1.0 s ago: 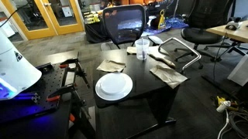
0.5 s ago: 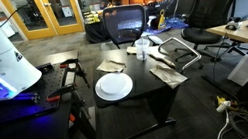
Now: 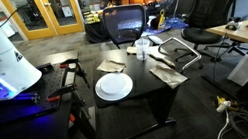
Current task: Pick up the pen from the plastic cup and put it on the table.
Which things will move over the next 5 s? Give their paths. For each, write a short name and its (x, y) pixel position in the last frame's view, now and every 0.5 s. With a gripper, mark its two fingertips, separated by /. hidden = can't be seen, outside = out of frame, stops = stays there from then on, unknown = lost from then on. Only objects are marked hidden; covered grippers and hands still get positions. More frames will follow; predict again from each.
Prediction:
gripper: outside (142, 4)/(124, 5) (140, 11)/(123, 12) (141, 6)/(125, 9) (143, 11)/(128, 16) (146, 21)/(131, 25) (148, 28)/(133, 32) (146, 34)/(136, 36) (146, 38)/(136, 40) (144, 42)/(137, 43) (144, 42)/(137, 44)

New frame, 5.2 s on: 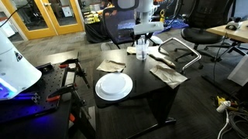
dark pen: (143, 49) (143, 48) (143, 39) (142, 29) (137, 20) (127, 15) (118, 25) (114, 30) (110, 35) (111, 42) (111, 49)
gripper: (145, 42)/(137, 44) (144, 43)/(141, 43) (145, 40)/(143, 40) (145, 25)/(143, 26) (138, 9)/(136, 10) (129, 7)/(127, 7) (121, 18)/(119, 18) (114, 24)/(112, 23) (114, 30)/(112, 29) (115, 37)/(114, 36) (116, 45)/(114, 44)

